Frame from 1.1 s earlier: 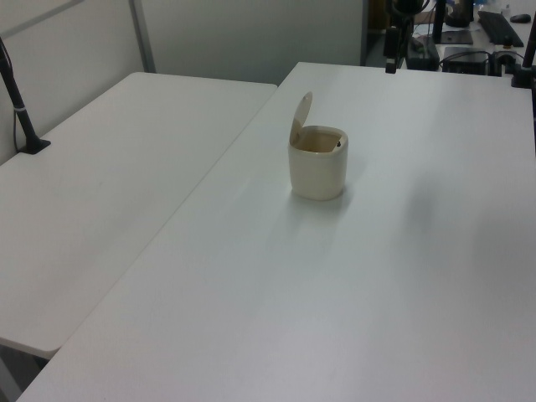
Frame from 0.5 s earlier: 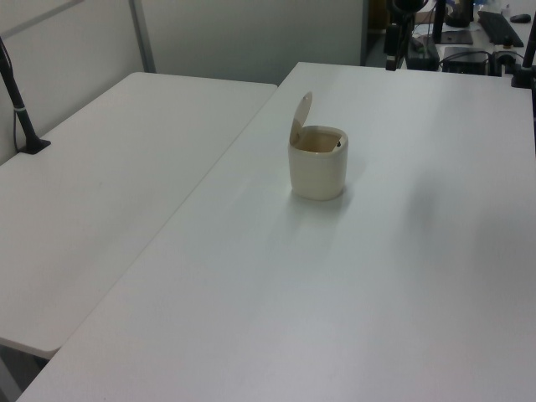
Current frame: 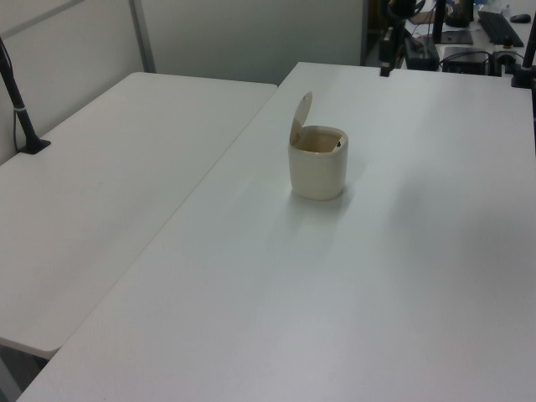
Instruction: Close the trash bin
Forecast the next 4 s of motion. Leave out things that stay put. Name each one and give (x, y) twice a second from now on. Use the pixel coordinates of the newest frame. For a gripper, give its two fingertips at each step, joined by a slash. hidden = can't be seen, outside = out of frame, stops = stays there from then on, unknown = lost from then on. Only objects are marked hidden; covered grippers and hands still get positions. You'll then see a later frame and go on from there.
cream trash bin lid: (301, 118) (301, 118) (303, 119) (308, 122) (318, 138) stops
gripper: (390, 70)/(386, 76) (327, 80)/(327, 80) (289, 86)/(289, 86) (308, 113)/(308, 113) (322, 137)/(322, 137) (323, 140)/(323, 141) (323, 142)/(323, 142) (339, 126)/(339, 126) (400, 73)/(394, 83)

